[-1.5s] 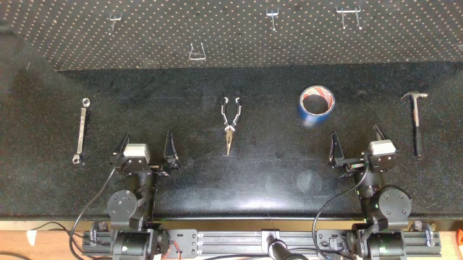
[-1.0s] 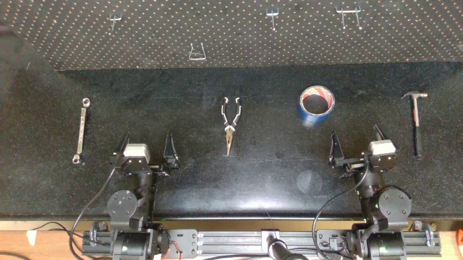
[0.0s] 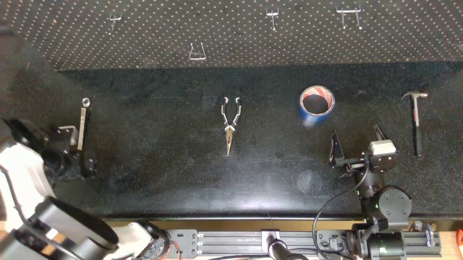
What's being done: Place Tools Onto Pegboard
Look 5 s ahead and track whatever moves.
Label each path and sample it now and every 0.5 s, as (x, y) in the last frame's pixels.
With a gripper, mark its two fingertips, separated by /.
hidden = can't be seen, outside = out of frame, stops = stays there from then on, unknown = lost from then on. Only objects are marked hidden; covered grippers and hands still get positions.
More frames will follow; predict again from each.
silver wrench: (82, 131) (82, 131) (82, 131) (99, 100) (115, 68) (116, 63) (114, 64) (117, 60) (121, 51) (126, 43) (127, 43)
robot's left gripper: (63, 175)/(98, 170) (64, 139)/(97, 138) (84, 129)/(91, 128) (60, 110)/(60, 110) (120, 71)/(120, 71) (120, 68)/(120, 68) (118, 72)/(118, 72) (119, 66)/(119, 66) (102, 58)/(141, 54) (75, 111)/(117, 97) (197, 117)/(231, 117)

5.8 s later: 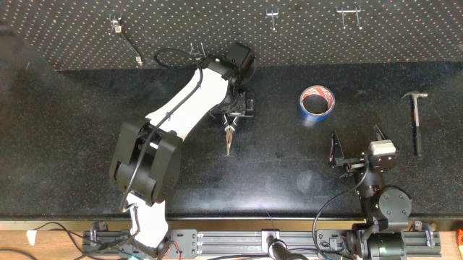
needle-nose pliers: (230, 123) (230, 123) (230, 124) (224, 119) (206, 102) hidden hidden (195, 51) stops
robot's left gripper: (213, 113)/(245, 114) (215, 112)/(247, 112) (224, 112)/(242, 111) (223, 112)/(241, 111) (186, 44)/(208, 42) (180, 24)/(201, 21) (180, 39)/(213, 35) (117, 123)/(150, 114) (128, 133)/(166, 131) stops
robot's right gripper: (334, 129)/(373, 124) (334, 129)/(373, 124) (334, 129)/(373, 124) (334, 129)/(373, 124) (334, 129)/(373, 124) (334, 129)/(373, 124) (334, 129)/(373, 124) (334, 129)/(373, 124) (334, 129)/(373, 124) (303, 99)/(342, 92) (284, 102)/(315, 105)

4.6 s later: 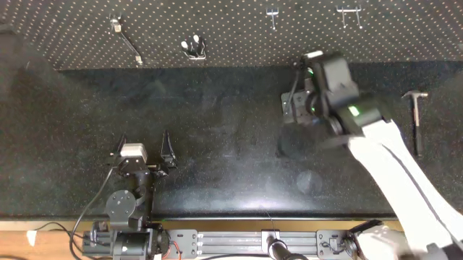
blue tape roll: hidden hidden (286, 41) (272, 22) (272, 25) stops
black-handled claw hammer: (417, 121) (417, 121) (417, 121) (417, 121) (417, 121) (417, 121) (417, 121) (417, 121) (407, 106) (367, 44) (349, 42)
robot's right gripper: (283, 97)/(319, 90) (294, 105)/(306, 106) (254, 32)/(256, 32) (249, 22)/(254, 21) (244, 40)/(261, 34) (385, 106)/(427, 107) (396, 133)/(431, 134) (397, 136)/(432, 136) (415, 124)/(417, 124) (357, 62)/(359, 62) (331, 63)/(364, 56)

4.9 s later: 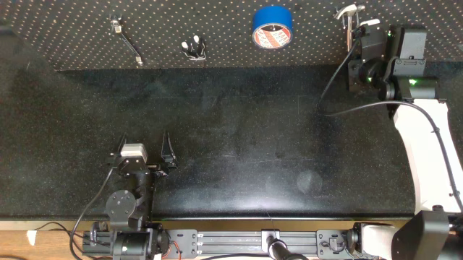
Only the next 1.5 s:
black-handled claw hammer: (349, 43) (349, 38) (348, 34) (347, 31)
robot's right gripper: (342, 60)/(354, 57) (323, 103)/(361, 91) (324, 132)/(359, 125) (324, 132)/(359, 125)

